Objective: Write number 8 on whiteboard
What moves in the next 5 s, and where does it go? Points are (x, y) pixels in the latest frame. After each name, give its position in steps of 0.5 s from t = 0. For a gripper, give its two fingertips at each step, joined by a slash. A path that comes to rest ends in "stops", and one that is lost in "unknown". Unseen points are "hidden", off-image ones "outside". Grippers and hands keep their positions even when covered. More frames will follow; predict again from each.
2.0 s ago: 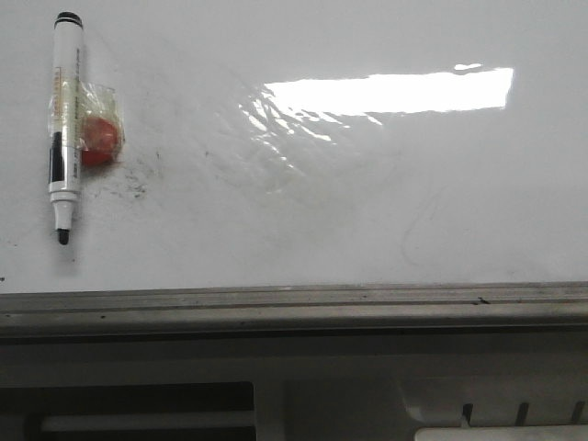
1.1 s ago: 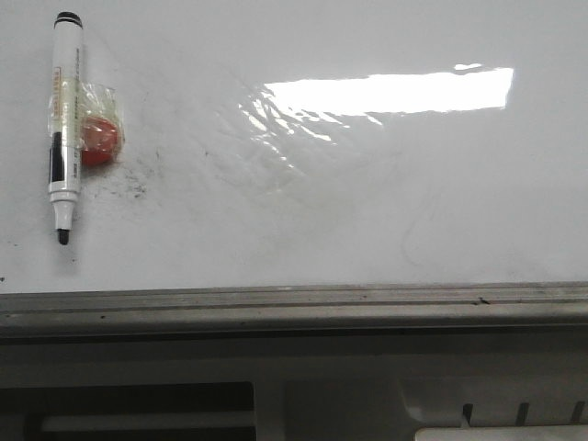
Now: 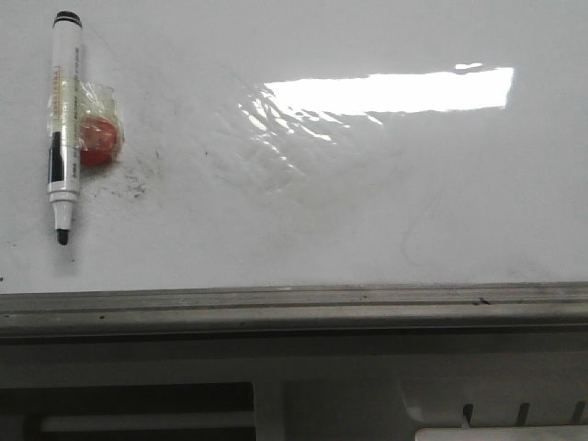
white marker with taped red magnet: (72, 129) (72, 129) (72, 129) (78, 127) (85, 126) (92, 125) (129, 136) (202, 121) (209, 119) (226, 60) (243, 0)
left gripper: outside outside outside outside outside (114, 170)/(99, 160) (132, 192)/(116, 178) (188, 196)/(168, 162) (197, 196)/(175, 158) outside outside
right gripper: outside outside outside outside outside outside outside (283, 50)/(361, 51) (200, 79)/(253, 73) outside outside

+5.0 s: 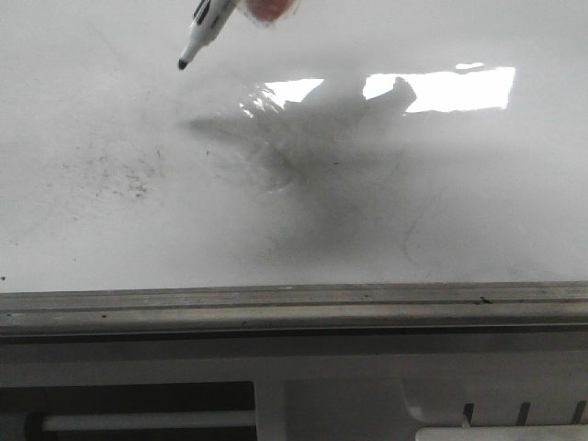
white marker with taped red magnet: (243, 0) (264, 40) (264, 62) (266, 3) (229, 36) (188, 89) (181, 84) (87, 143) (102, 151) stops
left gripper: outside outside outside outside outside (129, 179)/(95, 129) (193, 180)/(169, 156) (116, 217)/(48, 131) (129, 214)/(60, 127) outside outside
right gripper: outside (260, 0)/(300, 0) (255, 20)/(297, 18) outside outside (171, 37)/(230, 30) (171, 33)/(232, 28) (212, 83)/(308, 83) (221, 94)/(317, 93) outside outside

